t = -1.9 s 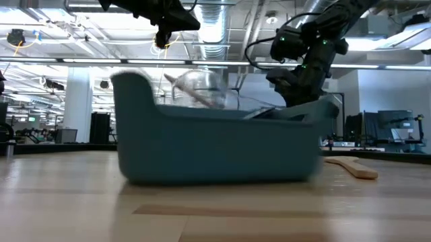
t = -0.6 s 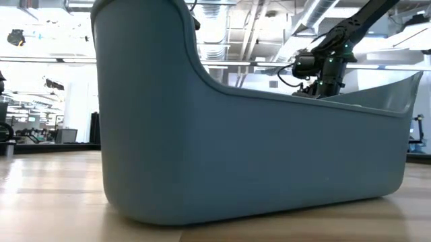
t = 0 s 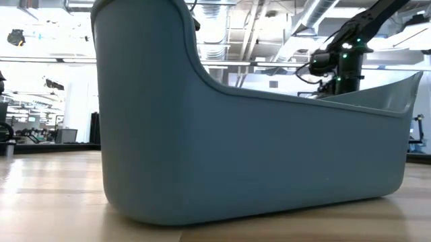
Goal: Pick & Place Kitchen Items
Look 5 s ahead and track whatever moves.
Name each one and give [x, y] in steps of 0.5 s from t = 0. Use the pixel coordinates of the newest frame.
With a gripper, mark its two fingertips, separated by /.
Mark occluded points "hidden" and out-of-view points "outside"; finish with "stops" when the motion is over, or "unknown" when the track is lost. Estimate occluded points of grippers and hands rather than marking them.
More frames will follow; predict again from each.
robot's right gripper: [341, 131]/[341, 131] [336, 134]/[336, 134] [332, 135]/[332, 135] [328, 135]/[332, 135] [326, 121]/[332, 122] [321, 89]/[325, 92] [313, 76]/[313, 76] [339, 103]/[339, 103] [374, 134]/[374, 134] [371, 154]/[371, 154] [352, 170]/[352, 170]

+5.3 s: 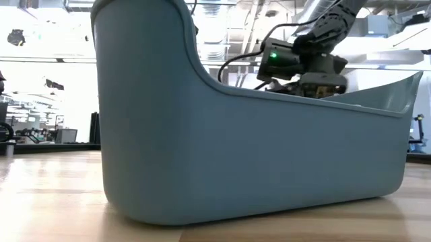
robot's right gripper: [310, 168]/[310, 168] [293, 164]/[293, 164] [280, 161]/[280, 161] [272, 162]/[272, 162] [300, 123]/[300, 123] [286, 118]/[286, 118] [276, 136]/[276, 136] [268, 164]/[268, 164] [266, 158]/[266, 158] [318, 142]/[318, 142] [345, 144]/[345, 144]

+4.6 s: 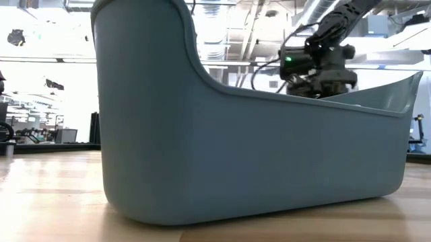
robot's right gripper: [325, 143]/[325, 143] [343, 143]/[343, 143] [307, 143]/[307, 143] [286, 156]/[286, 156] [281, 154]/[281, 154] [273, 160]/[273, 160] [264, 157]/[264, 157] [277, 133]/[277, 133] [329, 138]/[329, 138] [349, 157]/[349, 157] [341, 151]/[341, 151]

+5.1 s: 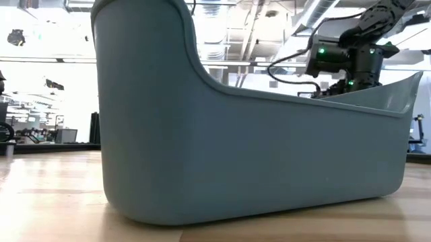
robot's left gripper: [194, 34]/[194, 33] [194, 34]/[194, 33] [201, 11]/[201, 11] [227, 46]/[227, 46] [217, 112]/[217, 112] [214, 124]/[214, 124] [212, 131]/[210, 130] [216, 137]/[214, 137] [211, 145]/[210, 145] [215, 143]/[215, 143] [212, 147]/[212, 147]
robot's right gripper: [343, 155]/[343, 155] [345, 165]/[345, 165] [343, 165]/[343, 165] [338, 164]/[338, 164] [335, 164]/[335, 164] [335, 164]/[335, 164] [335, 163]/[335, 163] [333, 163]/[333, 163] [331, 162]/[331, 162] stops

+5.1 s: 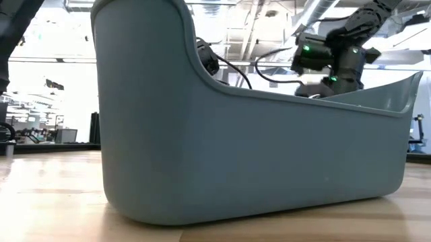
wooden slotted spoon: hidden hidden [245, 44] [234, 39] [227, 35] [227, 34] [227, 34] [231, 36] [238, 41] [245, 46] [275, 56]
robot's left gripper: [211, 147]/[211, 147] [212, 147]/[212, 146] [218, 80]/[219, 79] [197, 42]/[199, 42] [197, 41]/[200, 41] [198, 41]/[200, 41] [198, 41]/[200, 41] [197, 42]/[200, 42] [197, 41]/[201, 41] [194, 41]/[199, 41] [193, 42]/[199, 42]
robot's right gripper: [324, 155]/[324, 155] [293, 93]/[293, 93] [308, 44]/[308, 45] [286, 24]/[286, 24] [267, 21]/[267, 21] [243, 25]/[244, 30] [225, 20]/[227, 37] [228, 29]/[228, 30] [228, 28]/[228, 29] [249, 33]/[249, 34] [271, 51]/[271, 52]

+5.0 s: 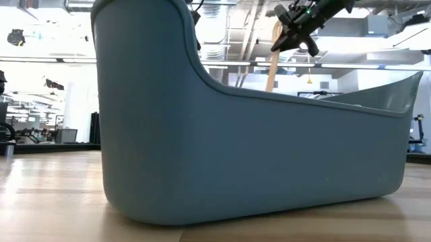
wooden slotted spoon: [275, 56] [286, 65] [288, 70] [279, 92] [272, 103] hidden hidden hidden hidden hidden hidden
robot's left gripper: [193, 42]/[199, 42] [193, 42]/[198, 42] [193, 42]/[198, 42] [192, 43]/[197, 43] [189, 46]/[195, 46] [189, 46]/[195, 46] [189, 46]/[195, 46] [187, 50]/[192, 51] [187, 54]/[192, 54] [188, 53]/[194, 52] [198, 51]/[203, 48]
robot's right gripper: [271, 51]/[271, 52] [280, 60]/[280, 61] [286, 76]/[287, 76] [278, 94]/[278, 94] [273, 112]/[273, 112] [271, 120]/[272, 120] [267, 112]/[269, 111] [279, 78]/[279, 78] [289, 16]/[289, 16] outside [327, 24]/[327, 24]

